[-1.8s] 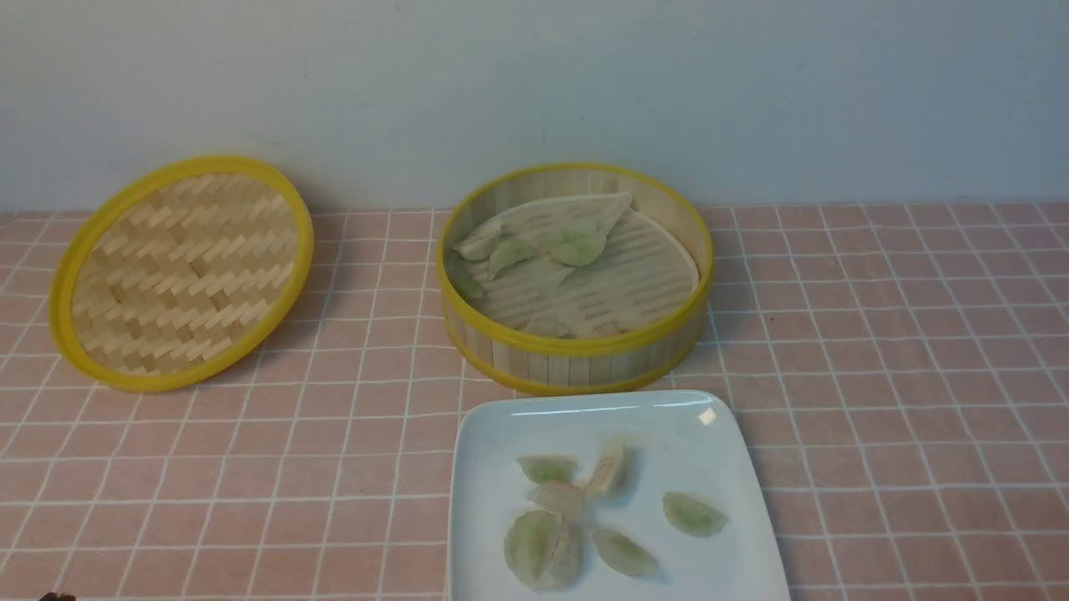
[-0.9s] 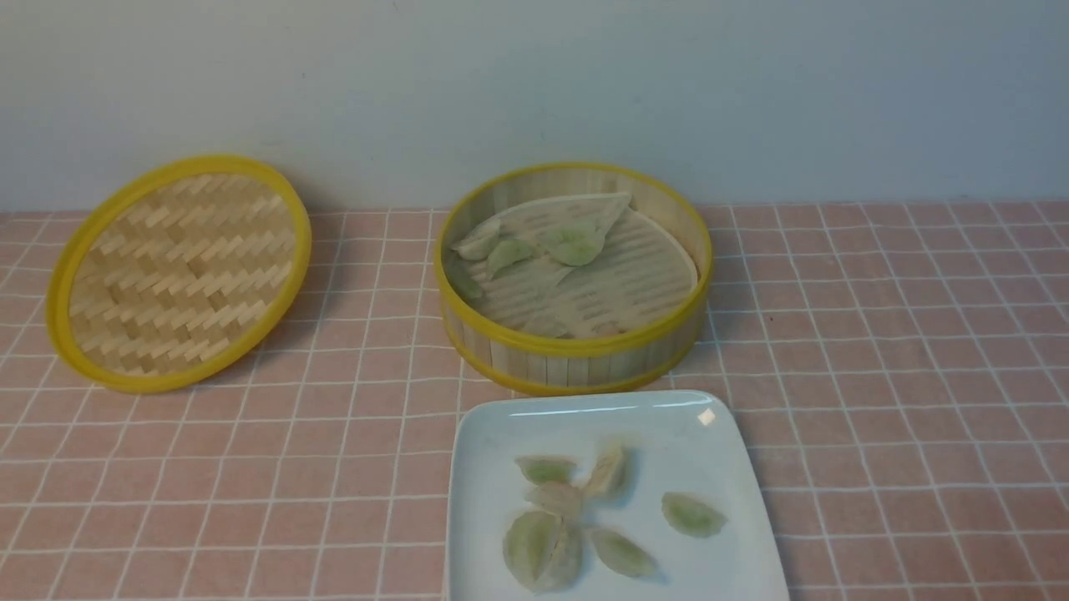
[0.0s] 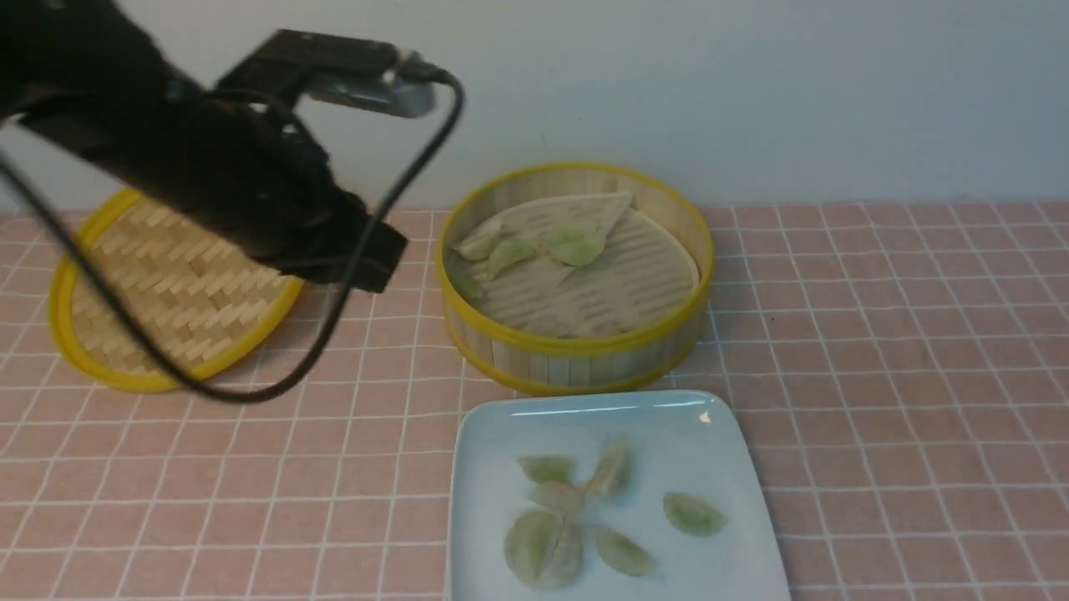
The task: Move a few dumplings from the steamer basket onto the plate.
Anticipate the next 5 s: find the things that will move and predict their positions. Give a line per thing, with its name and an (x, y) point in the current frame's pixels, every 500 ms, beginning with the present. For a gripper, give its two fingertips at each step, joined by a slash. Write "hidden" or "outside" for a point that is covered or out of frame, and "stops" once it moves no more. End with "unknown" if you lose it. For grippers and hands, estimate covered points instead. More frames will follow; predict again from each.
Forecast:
small green dumpling: (511, 254) (511, 254) (511, 254) (513, 251) (512, 250) (512, 249) (515, 245) (519, 219) (548, 280) (583, 363) (611, 429)
robot's left gripper: (380, 277)/(380, 277) (457, 233)/(457, 233) (470, 223)/(493, 245) (477, 223)/(497, 243) (481, 258)/(503, 275) (507, 224)/(531, 238) (497, 250)/(520, 262) (488, 250)/(505, 259) (544, 244)/(566, 250) (588, 460)/(607, 474) (576, 404)/(619, 430)
robot's right gripper: outside outside outside outside outside outside outside outside (1067, 353)/(1067, 353) (1067, 341)/(1067, 341) (936, 238)/(936, 238)

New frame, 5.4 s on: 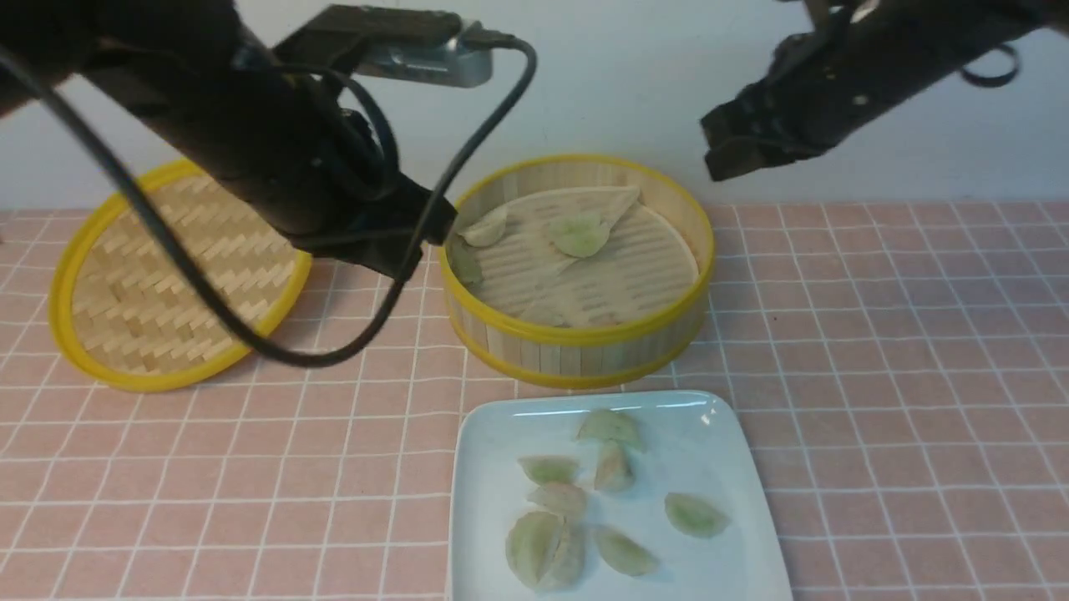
plump green dumpling: (578, 240) (578, 241) (575, 231) (574, 217) (629, 435) (654, 478) stops
robot's left gripper: (414, 266)/(414, 266) (272, 279)/(272, 279) (170, 287)/(170, 287) (162, 295)/(162, 295) (157, 329)/(157, 329) (187, 334)/(187, 334) (248, 271)/(248, 271) (288, 221)/(288, 221) (109, 366)/(109, 366) (86, 561)/(86, 561) outside
robot's right gripper: (714, 170)/(720, 168) (587, 234)/(624, 223) (559, 256)/(571, 250) (581, 144)/(598, 139) (654, 437)/(672, 431) (636, 458)/(682, 441) (1055, 232)/(1055, 232) outside outside stops

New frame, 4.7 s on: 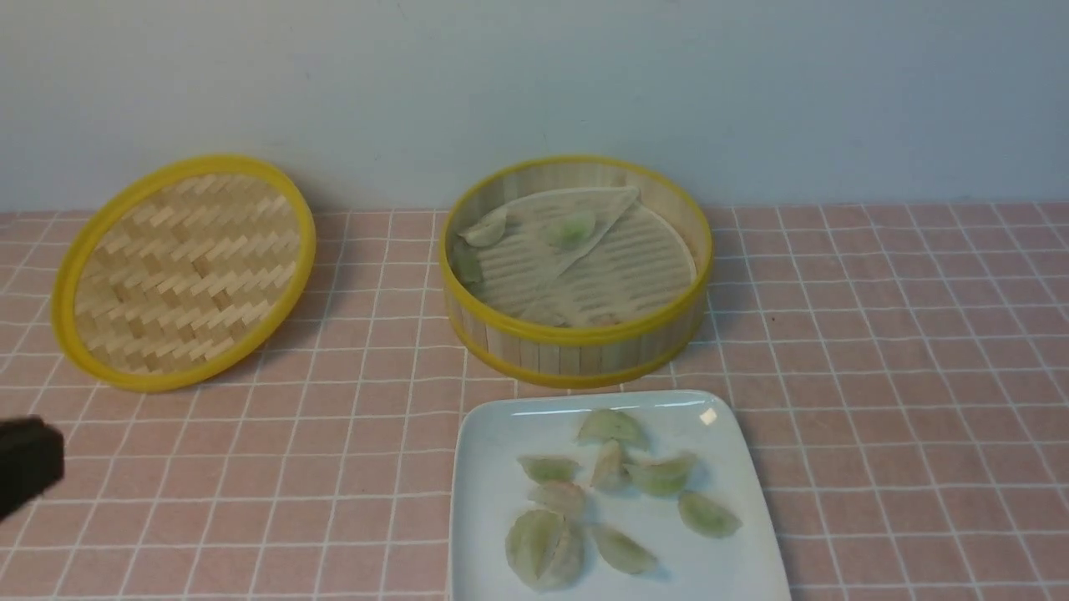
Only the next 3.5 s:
robot's left gripper: (56, 472)/(56, 472) (13, 555)/(13, 555) outside stops

